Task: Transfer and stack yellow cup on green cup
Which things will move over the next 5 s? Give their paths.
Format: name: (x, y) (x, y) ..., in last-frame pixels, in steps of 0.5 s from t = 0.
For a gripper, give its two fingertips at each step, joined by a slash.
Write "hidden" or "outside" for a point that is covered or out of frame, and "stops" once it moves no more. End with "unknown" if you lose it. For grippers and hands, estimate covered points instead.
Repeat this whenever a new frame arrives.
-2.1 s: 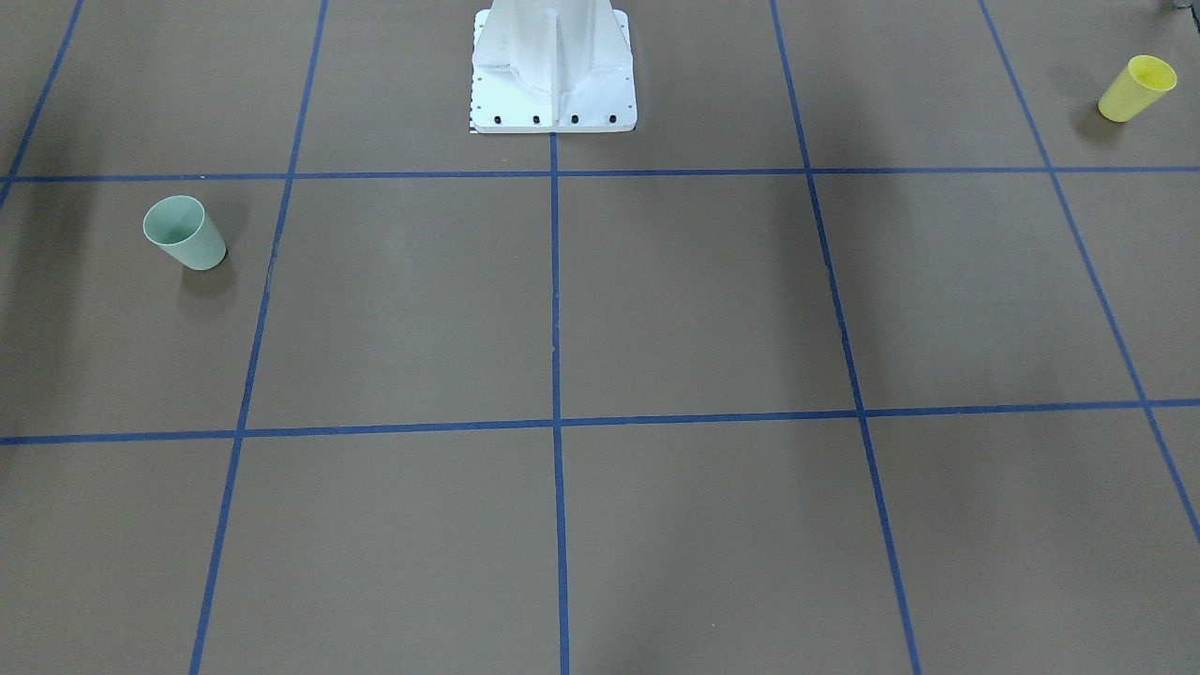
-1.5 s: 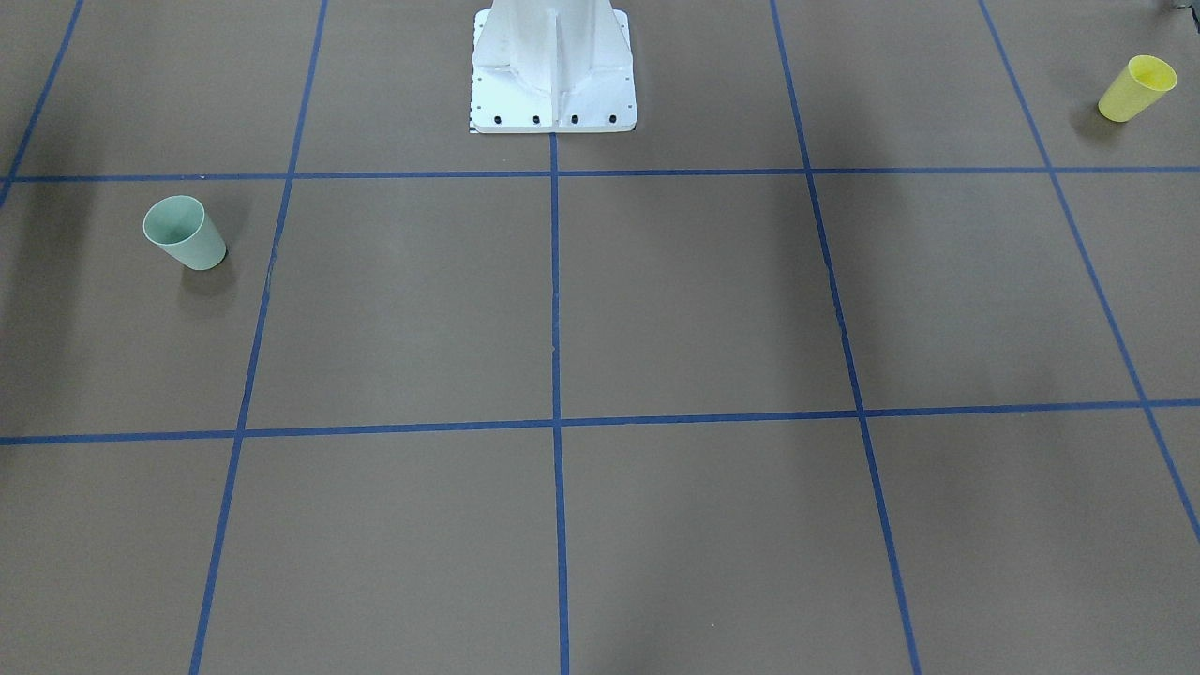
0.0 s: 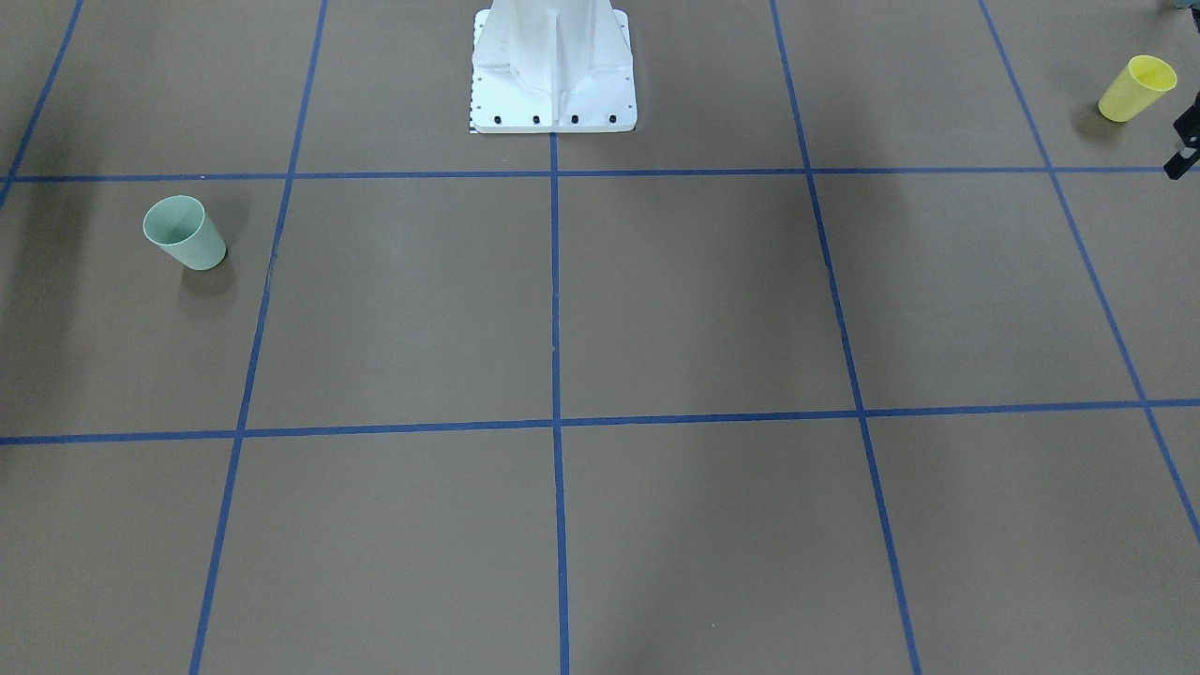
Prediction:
robot's left gripper: outside/(1171, 165) outside/(1163, 120) (1144, 79)/(1100, 137) (1127, 64)/(1117, 125) (1109, 73)/(1119, 126) (1091, 67)/(1112, 113) (1109, 66)/(1133, 111) (1130, 69)/(1154, 113) (1149, 70)/(1169, 109) (1198, 44)/outside outside

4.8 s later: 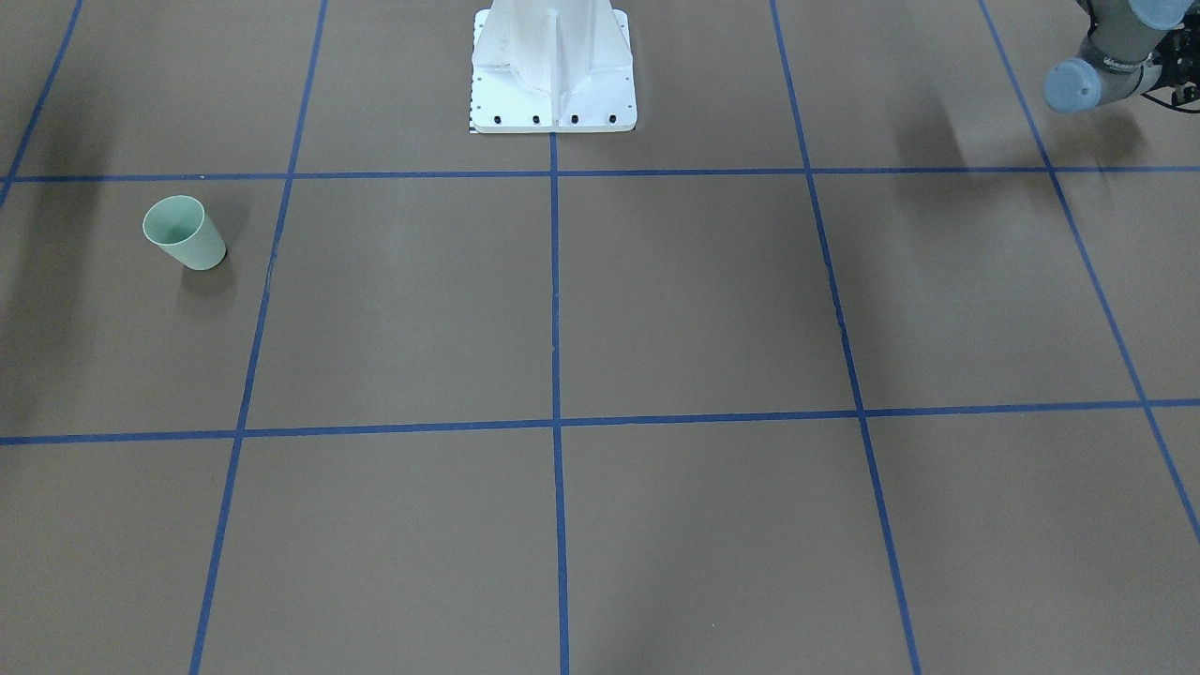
yellow cup: hidden hidden hidden hidden (1174, 384) (1019, 347) (823, 300) (711, 264) (617, 230) (542, 203) (517, 194)
robot's left gripper: outside outside outside outside outside/(1158, 404) (1040, 387)/(976, 373) (816, 331)/(768, 297) (642, 273)/(601, 236) (570, 251)/(533, 213) (534, 229)/(502, 186) (509, 225)/(476, 181)
robot's right gripper: outside outside outside outside outside (18, 300)/outside (261, 346)/(186, 375) (453, 305)/(379, 332) (509, 278)/(441, 302) (527, 259)/(467, 282) (532, 233)/(481, 253)

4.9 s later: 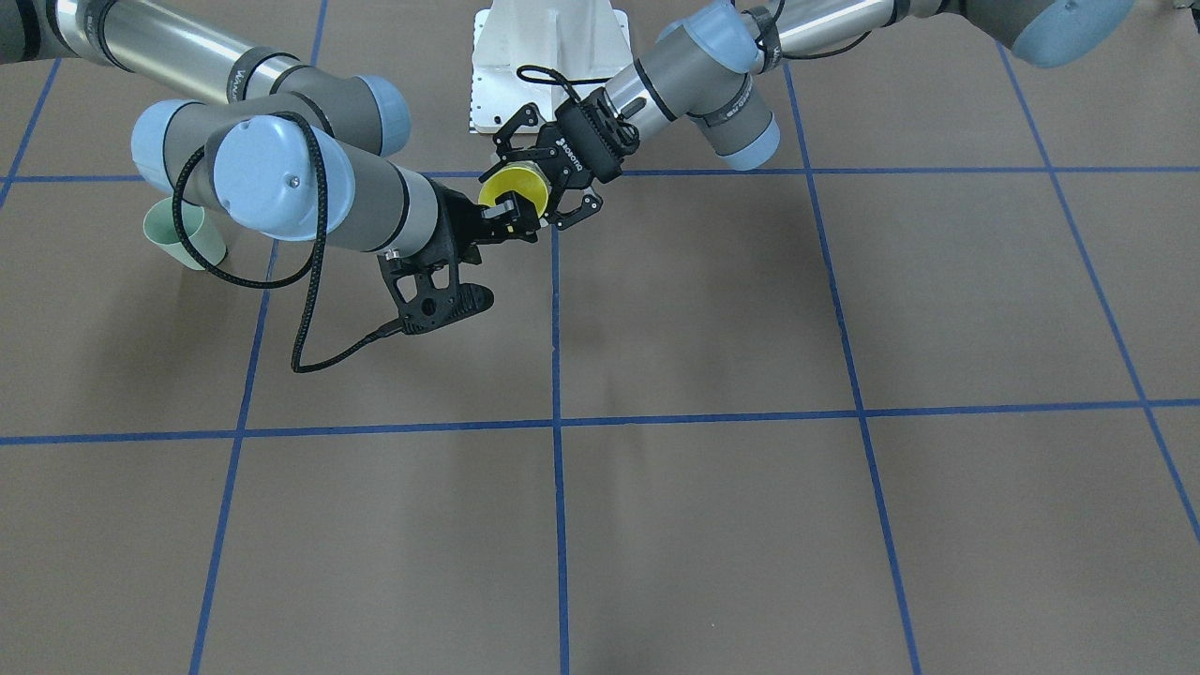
yellow cup: (518, 193) (516, 196) (515, 197) (514, 198) (514, 199) (512, 197) (498, 199) (432, 253) (326, 328) (238, 288) (165, 249)
robot's left gripper: (511, 224)/(478, 180) (508, 227)/(475, 182) (508, 227)/(475, 183) (508, 227)/(475, 183) (508, 227)/(475, 183) (507, 225)/(474, 181) (515, 227)/(471, 170) (539, 242)/(490, 184) (619, 270)/(555, 224) (779, 309)/(705, 277) (866, 323)/(788, 297)
robot's right gripper: (533, 237)/(479, 258) (516, 229)/(467, 247) (499, 227)/(454, 244) (503, 211)/(461, 229) (503, 208)/(476, 219) (489, 212)/(483, 214) (469, 210)/(464, 212) (418, 282)/(414, 283) (265, 361)/(261, 362) (147, 302)/(143, 303) (120, 231)/(116, 231)

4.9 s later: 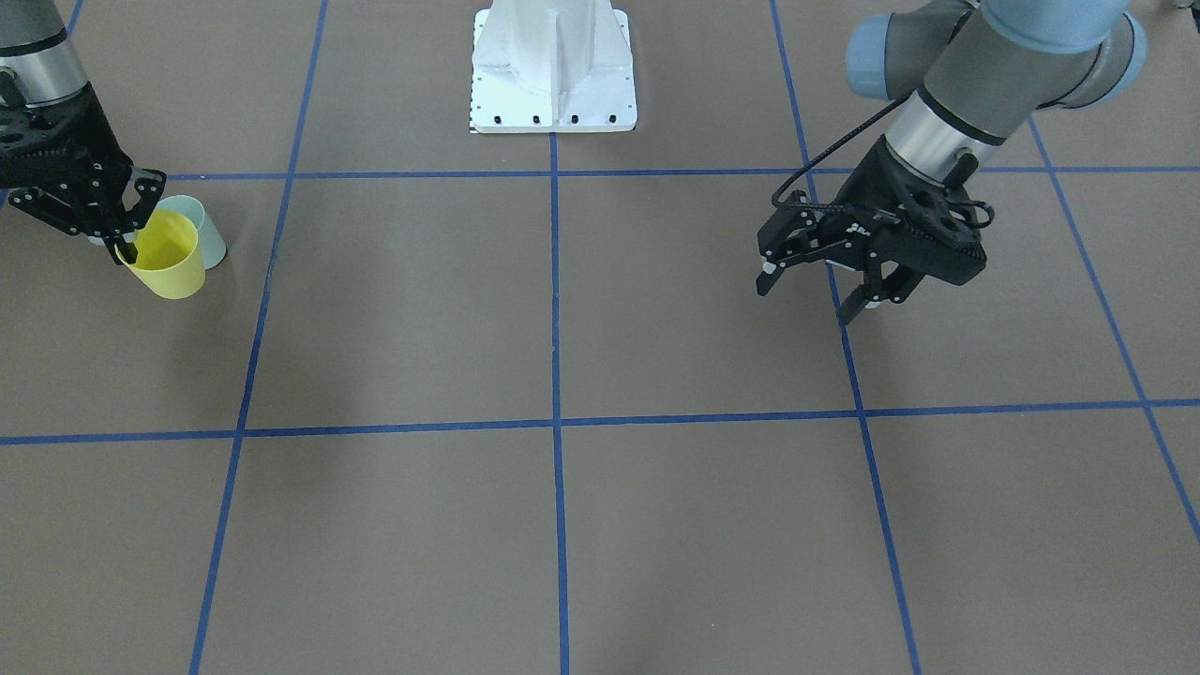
yellow cup: (165, 255) (163, 222) (163, 202) (170, 210) (177, 219) stops
robot's left gripper: (856, 322)/(779, 295) (878, 325)/(800, 300) (880, 326)/(802, 301) (882, 327)/(803, 302) (923, 338)/(841, 312) (1188, 368)/(1083, 338) outside outside outside outside outside
robot's right gripper: (120, 242)/(116, 242) (123, 205)/(119, 206) (118, 210)/(114, 211) (118, 210)/(114, 210) (143, 207)/(93, 213) (56, 252)/outside outside outside outside outside outside

